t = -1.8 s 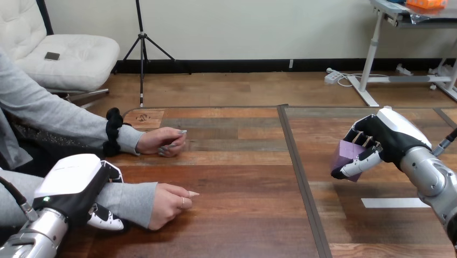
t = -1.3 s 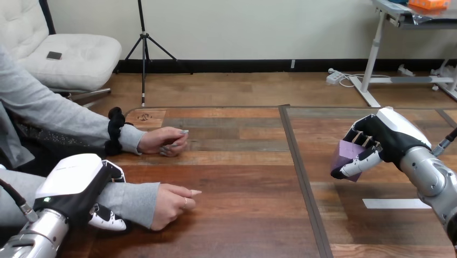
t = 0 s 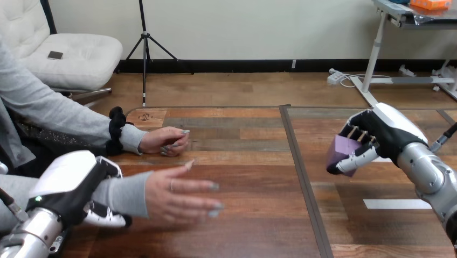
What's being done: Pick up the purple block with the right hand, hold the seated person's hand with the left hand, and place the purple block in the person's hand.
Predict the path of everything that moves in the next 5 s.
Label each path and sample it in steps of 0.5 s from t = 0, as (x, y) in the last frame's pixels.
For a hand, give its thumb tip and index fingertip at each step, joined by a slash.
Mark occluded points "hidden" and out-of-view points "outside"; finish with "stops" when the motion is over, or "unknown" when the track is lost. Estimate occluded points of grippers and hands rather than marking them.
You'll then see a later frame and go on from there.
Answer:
purple block: (343, 155) (339, 150) (329, 146) (312, 136) (302, 130) (296, 127) (292, 125) (289, 132) (287, 142) (281, 150) (271, 153)
left robot hand: (131, 221)/(120, 184) (134, 209)/(121, 173) (137, 202)/(123, 166) (141, 196)/(126, 161) (144, 194)/(129, 159) (147, 193)/(131, 158) (150, 192)/(133, 158) (153, 192)/(136, 157) (156, 189)/(138, 155) (160, 184)/(141, 150) (164, 179)/(145, 145)
right robot hand: (327, 169)/(338, 140) (323, 165)/(333, 135) (313, 160)/(323, 131) (295, 150)/(308, 121) (285, 143)/(299, 115) (279, 139)/(296, 111) (275, 136)/(293, 110) (273, 140)/(292, 116) (270, 148)/(290, 125) (265, 156)/(285, 134) (256, 159)/(276, 136)
human hand on the right: (193, 162)/(218, 186) (197, 150)/(221, 173) (199, 143)/(225, 167) (202, 139)/(229, 163) (204, 140)/(232, 160) (206, 142)/(235, 159) (208, 143)/(237, 158) (208, 138)/(237, 153) (208, 129)/(234, 143) (210, 123)/(237, 135) (215, 117)/(243, 131)

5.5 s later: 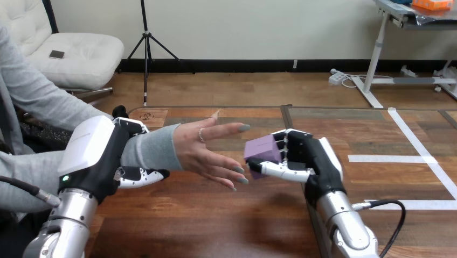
purple block: (262, 156) (253, 155) (244, 151) (235, 146) (233, 142) (233, 141) (232, 141) (230, 142) (229, 146) (229, 142) (232, 131)
left robot hand: (169, 173)/(149, 140) (174, 171)/(154, 139) (178, 170)/(158, 139) (181, 169)/(162, 139) (183, 168)/(165, 137) (185, 167)/(166, 136) (185, 167)/(166, 136) (185, 167)/(166, 137) (187, 171)/(173, 137) (193, 170)/(181, 133) (202, 165)/(186, 126)
right robot hand: (247, 162)/(267, 139) (239, 162)/(258, 138) (229, 160)/(249, 135) (221, 158)/(241, 131) (219, 156)/(238, 127) (218, 154)/(238, 125) (216, 155)/(237, 124) (215, 156)/(236, 125) (219, 155)/(236, 129) (226, 146)/(236, 128) (235, 132)/(239, 123)
human hand on the right: (219, 110)/(250, 127) (225, 110)/(257, 136) (232, 111)/(262, 147) (239, 113)/(262, 153) (245, 115)/(258, 151) (246, 111)/(253, 147) (244, 112)/(248, 146) (244, 117)/(242, 146) (243, 122)/(239, 147) (246, 118)/(238, 137) (251, 106)/(239, 116)

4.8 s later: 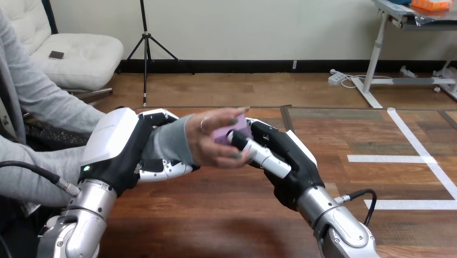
purple block: (231, 132) (235, 130) (234, 131) (236, 139) (239, 160) (229, 192) (206, 195) (180, 190) (175, 190) stops
left robot hand: (199, 165)/(184, 127) (206, 165)/(189, 125) (202, 166)/(188, 123) (197, 167)/(185, 124) (189, 171)/(179, 132) (174, 176)/(174, 141) (147, 179)/(157, 142) (115, 181)/(136, 139) (105, 189)/(132, 147) (100, 199)/(131, 156) (110, 203)/(144, 161)
right robot hand: (230, 135)/(238, 123) (243, 128)/(242, 124) (269, 132)/(250, 132) (289, 138)/(259, 139) (302, 145)/(268, 147) (313, 151)/(278, 152) (336, 160)/(292, 155) (362, 169)/(308, 156) (374, 175)/(314, 159) (382, 181)/(318, 162) (384, 184)/(319, 164)
human hand on the right: (249, 108)/(237, 120) (253, 103)/(241, 109) (251, 106)/(226, 88) (251, 114)/(231, 101) (252, 134)/(261, 159) (244, 167)/(260, 196) (219, 173)/(233, 196) (190, 172)/(199, 186) (185, 173)/(192, 185) stops

